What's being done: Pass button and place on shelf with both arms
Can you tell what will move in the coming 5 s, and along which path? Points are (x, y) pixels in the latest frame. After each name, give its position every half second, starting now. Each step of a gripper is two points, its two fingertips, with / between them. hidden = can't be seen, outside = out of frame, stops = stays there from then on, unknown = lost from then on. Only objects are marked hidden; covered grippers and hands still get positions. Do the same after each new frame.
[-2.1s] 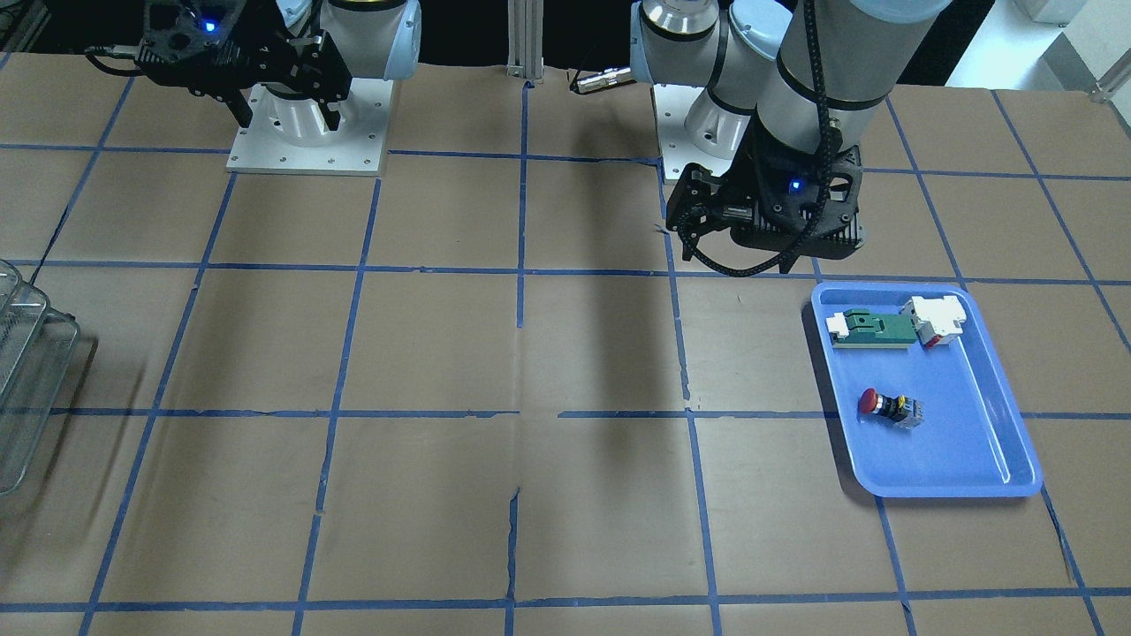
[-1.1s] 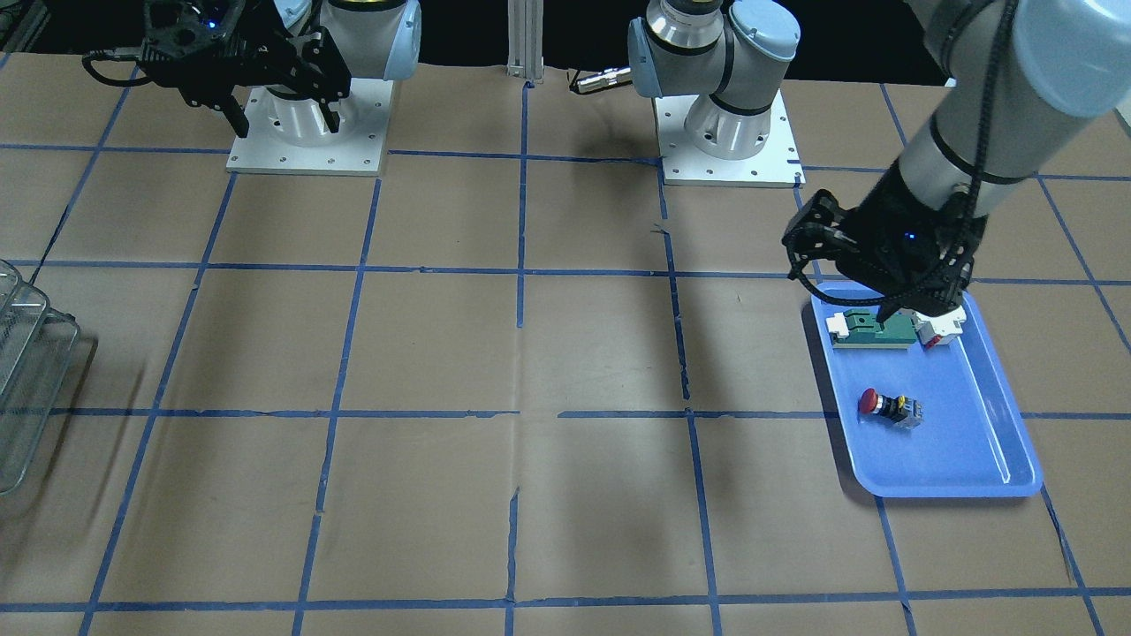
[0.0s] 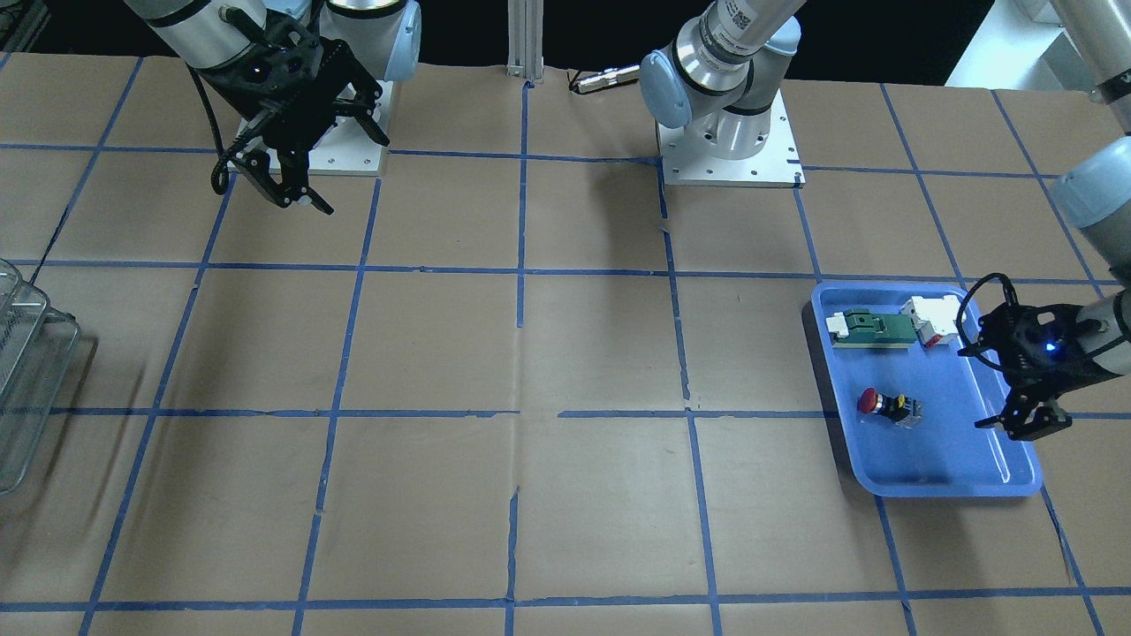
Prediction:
red-capped push button: (891, 408) (891, 408) (889, 412) (849, 404) (772, 385) (695, 367) (584, 326) (506, 285) (428, 244) (425, 241) (419, 235)
robot's left gripper: (980, 421)/(962, 356) (923, 451)/(916, 392) (910, 449)/(907, 398) (910, 430)/(909, 409) (877, 407)/(875, 384) (748, 389)/(743, 362) (597, 326)/(590, 298) (503, 273)/(497, 246) (468, 257)/(462, 230) stops
robot's right gripper: (381, 147)/(329, 208) (358, 158)/(310, 221) (356, 159)/(307, 222) (355, 160)/(306, 223) (348, 162)/(298, 224) (324, 170)/(273, 233) (293, 176)/(242, 241) (280, 176)/(230, 244) (310, 159)/(265, 230) (325, 152)/(282, 225) (337, 159)/(303, 229)

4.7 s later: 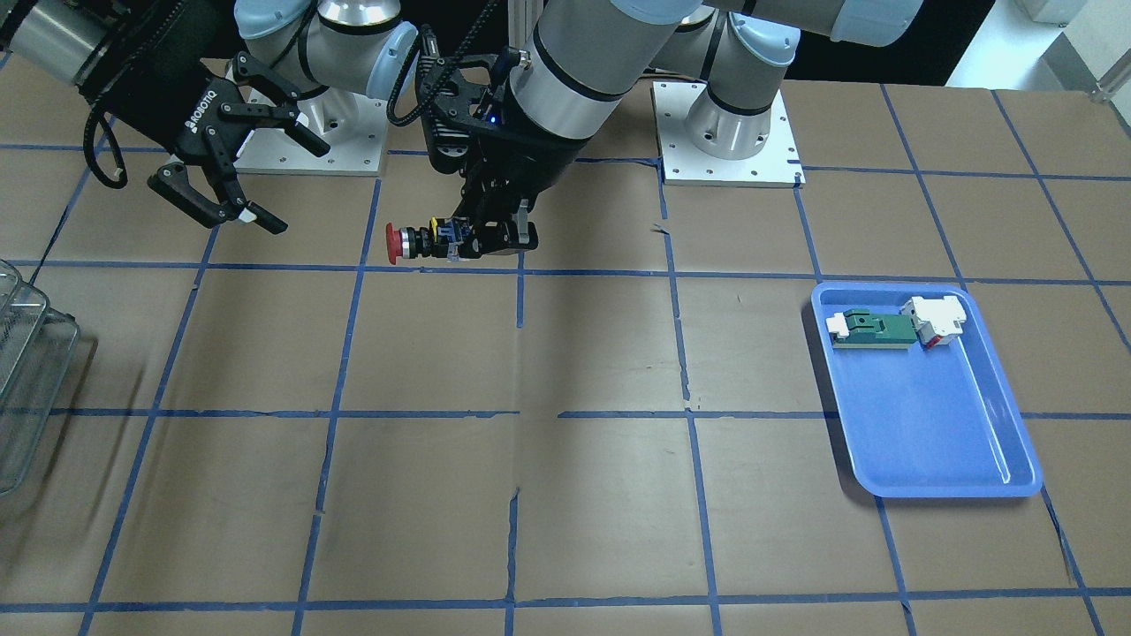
red-capped push button: (424, 240) (416, 231) (407, 222) (401, 215) (400, 214) (400, 212) (399, 211) (399, 211) (387, 216) (365, 226) (345, 235)
robot's left gripper: (465, 254)/(459, 227) (465, 254)/(458, 227) (455, 245)/(450, 218) (441, 231)/(436, 204) (440, 230)/(435, 203) (440, 229)/(435, 203) (440, 229)/(435, 202) (440, 229)/(435, 203) (442, 231)/(437, 204) (460, 248)/(445, 187) (590, 255)/(553, 193)
robot's right gripper: (327, 155)/(287, 226) (345, 170)/(314, 237) (370, 191)/(342, 261) (375, 189)/(347, 260) (389, 185)/(363, 256) (399, 183)/(376, 254) (402, 182)/(379, 254) (405, 192)/(389, 243) (404, 203)/(394, 235) (401, 206)/(392, 235) (334, 231)/(321, 259)

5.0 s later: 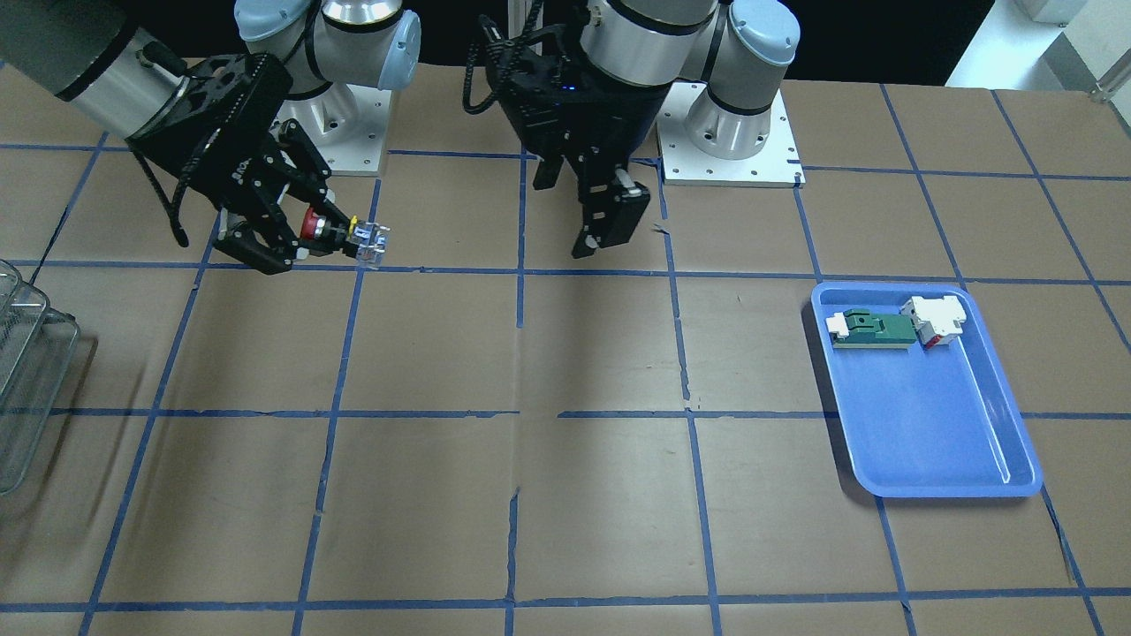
robot's left gripper: (578, 255)/(543, 193) (716, 239)/(651, 184) (823, 230)/(746, 185) (869, 214)/(779, 189) (850, 213)/(761, 207) (856, 225)/(766, 221) (860, 224)/(768, 221) (859, 227)/(769, 229) stops
robot's right gripper: (344, 229)/(332, 257) (149, 251)/(123, 277) outside outside outside outside outside outside (213, 195)/(134, 195) (332, 177)/(255, 163) (325, 145)/(245, 131)

